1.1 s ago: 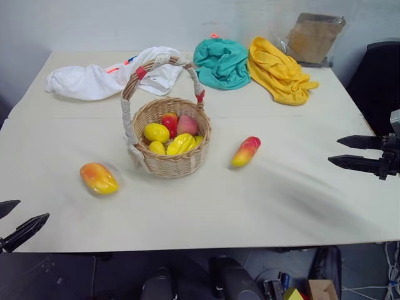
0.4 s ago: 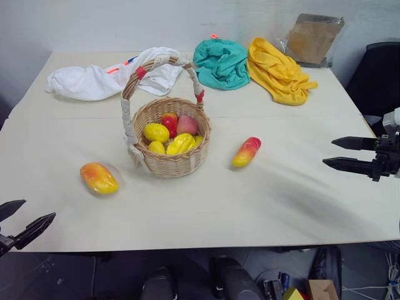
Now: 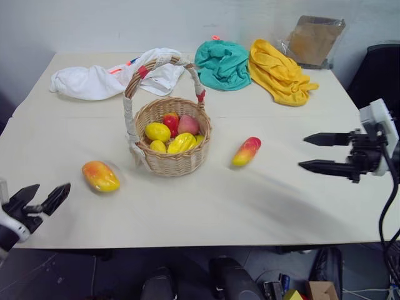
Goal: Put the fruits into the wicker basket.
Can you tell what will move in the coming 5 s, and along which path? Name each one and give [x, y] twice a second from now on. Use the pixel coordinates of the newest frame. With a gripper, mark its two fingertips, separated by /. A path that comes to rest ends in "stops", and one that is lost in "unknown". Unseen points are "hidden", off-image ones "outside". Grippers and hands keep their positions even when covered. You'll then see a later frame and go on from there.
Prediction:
orange-yellow mango: [99, 178] [99, 178] [97, 175] [98, 180] [179, 121] [187, 125] [196, 130] [197, 131] [191, 130] [184, 130] [181, 130]
red-yellow mango: [246, 152] [246, 152] [246, 152] [248, 152] [253, 152] [251, 152] [249, 151] [247, 150] [239, 134] [203, 112] [155, 119]
wicker basket: [169, 129] [169, 129] [169, 129] [171, 129] [178, 127] [177, 127] [177, 126] [174, 126] [166, 125] [159, 125] [157, 125]
left gripper: [40, 184]/[70, 183] [94, 170]/[102, 162] [103, 174]/[109, 167] [109, 180]/[114, 178] [189, 122]/[195, 125] [174, 126]/[180, 143] [160, 130]/[164, 161] [144, 122]/[149, 162] [134, 114]/[140, 154] [115, 107]/[123, 145] [106, 100]/[117, 138]
right gripper: [303, 139]/[298, 164] [255, 137]/[255, 173] [251, 137]/[249, 172] [249, 136]/[248, 173] [243, 131]/[242, 170] [251, 131]/[242, 160] [259, 131]/[241, 149] [256, 140]/[239, 144] [237, 133]/[228, 131] [199, 114]/[191, 112] [172, 105]/[160, 108]

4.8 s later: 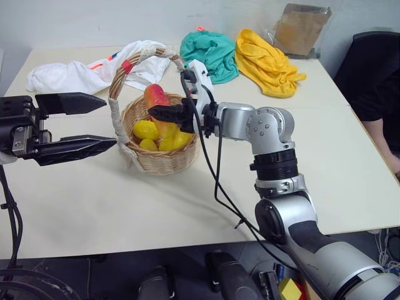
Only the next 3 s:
orange-yellow mango: [182, 131] [180, 130] [179, 129] [182, 126] [234, 135] [297, 147] [324, 152]
red-yellow mango: [160, 111] [147, 131] [143, 134] [142, 122] [194, 125] [258, 132] [286, 136]
wicker basket: [157, 125] [155, 126] [153, 126] [159, 116] [215, 121] [282, 130] [311, 135]
left gripper: [107, 103]/[118, 141] [104, 96]/[117, 134] [104, 91]/[118, 130] [107, 83]/[122, 122] [126, 85]/[135, 122] [148, 90]/[152, 125] [154, 94]/[154, 126]
right gripper: [156, 113]/[148, 111] [197, 92]/[179, 104] [187, 82]/[167, 91] [193, 88]/[184, 91] [263, 105]/[249, 107] [349, 123]/[323, 128] [399, 137]/[382, 144]

